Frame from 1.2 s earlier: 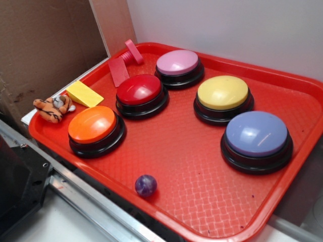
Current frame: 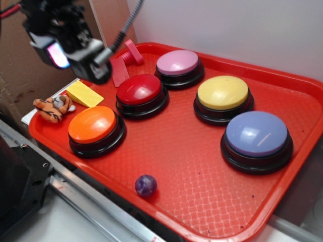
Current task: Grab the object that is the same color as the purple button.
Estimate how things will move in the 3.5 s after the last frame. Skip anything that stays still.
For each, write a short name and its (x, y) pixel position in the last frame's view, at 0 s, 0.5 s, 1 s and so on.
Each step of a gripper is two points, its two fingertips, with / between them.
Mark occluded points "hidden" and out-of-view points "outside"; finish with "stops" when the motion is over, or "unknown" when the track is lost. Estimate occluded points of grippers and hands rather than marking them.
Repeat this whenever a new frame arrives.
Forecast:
purple marble: (146, 186) (146, 186) (146, 186) (147, 187) (147, 188) (141, 146) (131, 77) (119, 36)
robot's right gripper: (71, 64)/(102, 73) (122, 134)/(156, 145) (141, 168)/(176, 183) (147, 179)/(182, 196) (149, 186)/(171, 196) (141, 154)/(161, 163) (135, 75)/(154, 82) (123, 29)/(142, 35)

